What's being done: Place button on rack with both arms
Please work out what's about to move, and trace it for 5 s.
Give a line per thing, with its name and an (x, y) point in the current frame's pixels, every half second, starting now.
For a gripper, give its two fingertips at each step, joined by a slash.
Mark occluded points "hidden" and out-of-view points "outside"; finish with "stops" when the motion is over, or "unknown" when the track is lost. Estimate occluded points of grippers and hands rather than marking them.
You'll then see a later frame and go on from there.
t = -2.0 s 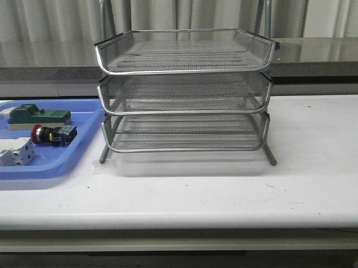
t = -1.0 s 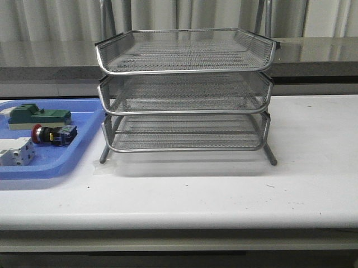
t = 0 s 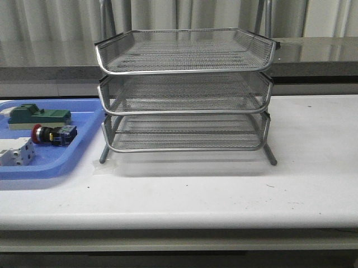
silver wire mesh tray: (185, 94) (185, 94) (185, 94) (185, 94) (185, 94) (184, 93) (184, 92) (183, 92) (183, 99) (186, 113) (186, 118)
robot's right gripper: outside (344, 85)/outside (279, 100)/(302, 116) (252, 104)/(272, 118) (250, 108)/(270, 122) (237, 92)/(255, 107) (237, 99)/(255, 115) (242, 104)/(250, 112) (249, 119)/(258, 128) (279, 150)/(287, 157) (285, 148)/(314, 172)

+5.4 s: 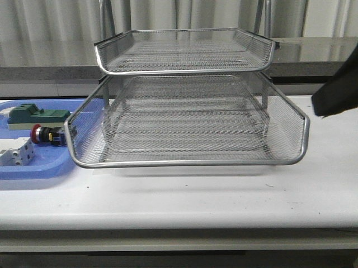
robot's left gripper: outside outside outside outside outside outside outside outside outside (16, 91)/(33, 108) (43, 110)/(51, 128)
robot's right gripper: (316, 111)/(357, 135) outside outside outside stops

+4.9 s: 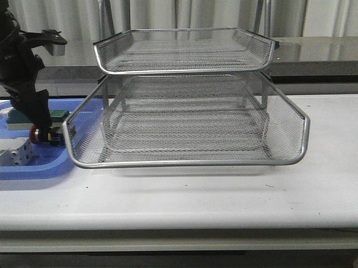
red-capped push button switch: (54, 135) (53, 135) (50, 125) (46, 109) (33, 67) (57, 28) (123, 58) (166, 108) (169, 121) stops
robot's left gripper: (38, 109)/(48, 126) (57, 128)/(64, 147) (59, 138)/(64, 152) (59, 121)/(61, 128) (41, 63)/(45, 70) (52, 20)/(54, 28) (159, 64)/(162, 73) (187, 97)/(191, 109) (187, 91)/(194, 110) outside/(106, 0) outside

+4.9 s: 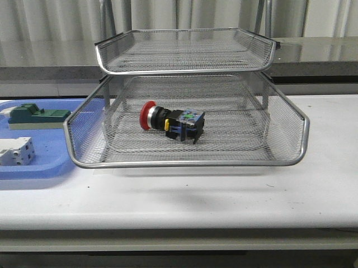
red-capped push button switch: (172, 122) (172, 122) (172, 122) (172, 122) (172, 122) (172, 122) (172, 122) (172, 122) (174, 108) (174, 99) (175, 93)
silver wire mesh tray: (187, 122) (187, 122) (187, 122) (187, 122) (187, 122) (187, 122) (187, 122) (187, 122) (185, 109) (185, 102) (185, 97)
robot's right gripper: outside outside outside outside outside outside (282, 166)/(282, 166) (205, 228)/(205, 228) (190, 178)/(190, 178) (195, 143)/(195, 143) (200, 104)/(200, 104)

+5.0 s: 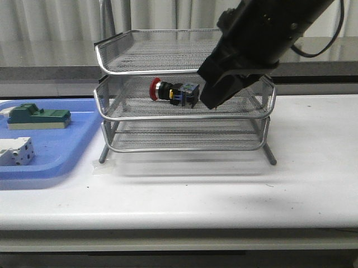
robot's right gripper: (200, 104)/(200, 104) (319, 52)/(319, 52) outside outside outside outside outside outside stops

